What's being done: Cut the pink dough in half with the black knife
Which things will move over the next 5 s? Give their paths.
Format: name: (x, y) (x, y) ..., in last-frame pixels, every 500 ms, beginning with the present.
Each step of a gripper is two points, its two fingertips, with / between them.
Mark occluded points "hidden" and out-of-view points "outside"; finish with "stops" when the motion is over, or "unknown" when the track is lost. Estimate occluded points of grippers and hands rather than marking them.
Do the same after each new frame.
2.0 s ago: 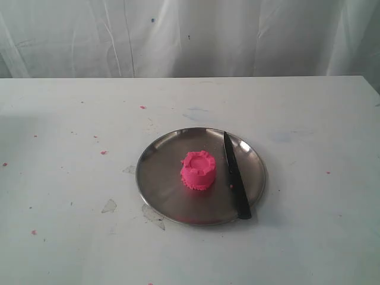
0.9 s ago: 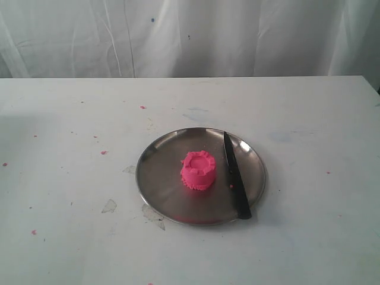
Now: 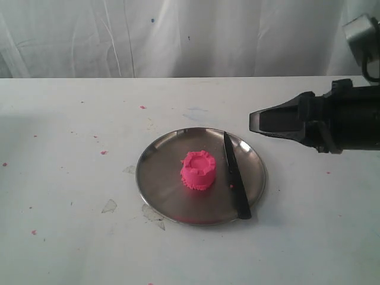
black knife: (236, 178) (236, 178) (236, 178) (236, 178) (236, 178) (236, 178) (236, 178) (236, 178) (237, 175) (240, 167) (244, 112)
robot's right gripper: (247, 120)/(256, 124) (253, 138)/(268, 142) (253, 110)/(264, 120) (249, 139)/(260, 150) (234, 152)/(247, 160) (225, 170)/(237, 177) (227, 170)/(241, 176) (223, 182)/(237, 188) (225, 184)/(233, 188) (234, 172)/(241, 174) (235, 121)/(242, 120)

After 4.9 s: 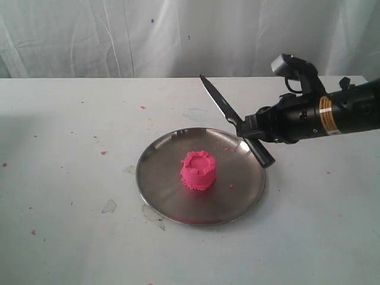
black knife: (237, 123) (270, 66) (270, 87) (266, 153) (245, 175) (231, 172) (228, 171) stops
robot's left gripper: outside outside outside outside outside outside outside outside (95, 268)/(97, 270) (166, 85)/(168, 85) (162, 100)/(163, 99)
robot's right gripper: (233, 131)/(240, 132) (268, 83)/(277, 79) (271, 103)/(280, 99) (278, 165)/(288, 159) (245, 188)/(254, 180) (233, 182)/(241, 175) (230, 180)/(238, 173) (230, 183)/(237, 176) (230, 183)/(237, 176) (232, 186)/(239, 179) (231, 186)/(239, 179)

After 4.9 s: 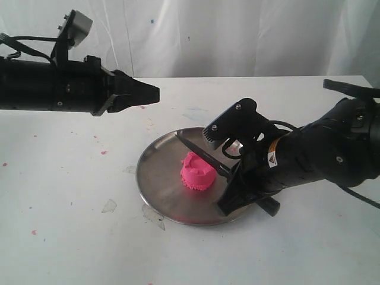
black knife: (228, 173) (227, 174) (220, 181) (221, 177) (224, 166) (223, 168) (223, 169) (223, 170) (223, 170) (223, 172) (224, 177)
robot's left gripper: (159, 98)/(160, 98) (180, 123)/(181, 122) (183, 139)/(184, 138) (186, 140)/(187, 139) (189, 142)/(190, 142) (190, 128)/(191, 128) (197, 135)/(199, 134) (196, 142)/(197, 141) (194, 147)/(195, 147) (195, 149)/(196, 149) (196, 149)/(197, 149)
robot's right gripper: (231, 186)/(239, 179) (231, 186)/(239, 179) (224, 192)/(231, 186) (225, 189)/(231, 182) (228, 174)/(235, 166) (227, 179)/(234, 172) (227, 181)/(234, 174) (227, 181)/(234, 174) (227, 181)/(234, 174) (227, 181)/(234, 175) (228, 189)/(234, 182)

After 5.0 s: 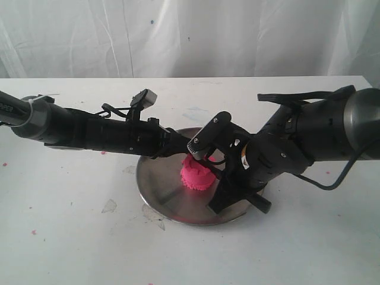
robot's left gripper: (196, 149)/(197, 149) (195, 152)/(196, 151) (189, 143)/(190, 142) (182, 137)/(183, 137) (188, 149)/(189, 149) (189, 149)/(190, 149) (187, 154)/(188, 154) (186, 159)/(187, 159) (187, 159)/(188, 159) (183, 162)/(184, 162) (175, 141)/(176, 141)

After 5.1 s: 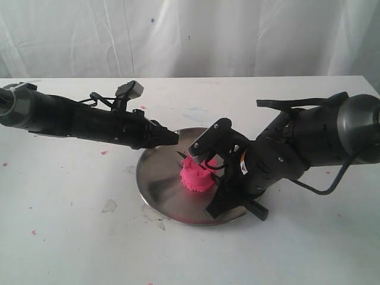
black knife: (223, 183) (223, 183) (223, 183) (223, 186) (223, 189) (224, 188) (227, 193) (230, 197) (232, 202) (231, 206) (229, 207)
pink dough: (198, 172) (198, 172) (198, 172) (198, 172) (198, 172) (198, 172) (197, 173) (197, 173) (197, 175) (195, 178) (194, 180)
robot's left gripper: (178, 141)/(179, 141) (183, 156)/(184, 156) (184, 144)/(185, 144) (190, 156)/(191, 156) (190, 158)/(191, 158) (190, 162)/(191, 161) (178, 145)/(179, 145) (178, 140)/(179, 140) (179, 142)/(180, 142) stops
robot's right gripper: (226, 196)/(232, 189) (226, 196)/(232, 190) (226, 196)/(232, 190) (226, 195)/(232, 189) (226, 203)/(232, 196) (227, 199)/(233, 193) (224, 202)/(230, 196) (233, 209)/(239, 202) (239, 216)/(245, 210) (232, 221)/(238, 214) (230, 219)/(236, 212)

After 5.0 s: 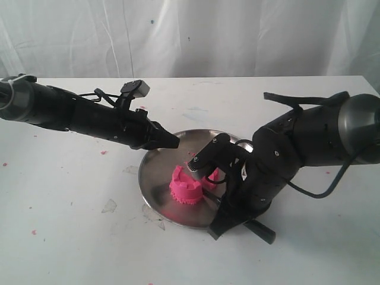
black knife: (229, 207) (235, 196) (226, 173) (235, 168) (244, 162) (254, 156) (244, 168) (235, 180) (235, 191) (229, 192) (230, 192)
robot's left gripper: (178, 144)/(179, 144) (178, 144)/(179, 144) (178, 138)/(179, 138) (158, 89)/(159, 88) (154, 73)/(156, 72) stops
robot's right gripper: (230, 219)/(236, 212) (239, 209)/(245, 202) (229, 185)/(236, 180) (211, 141)/(220, 142) (245, 163)/(252, 169) (245, 163)/(252, 169) (245, 175)/(253, 181) (229, 187)/(236, 193) (227, 197)/(236, 204) (231, 200)/(244, 209) (255, 205)/(266, 213)

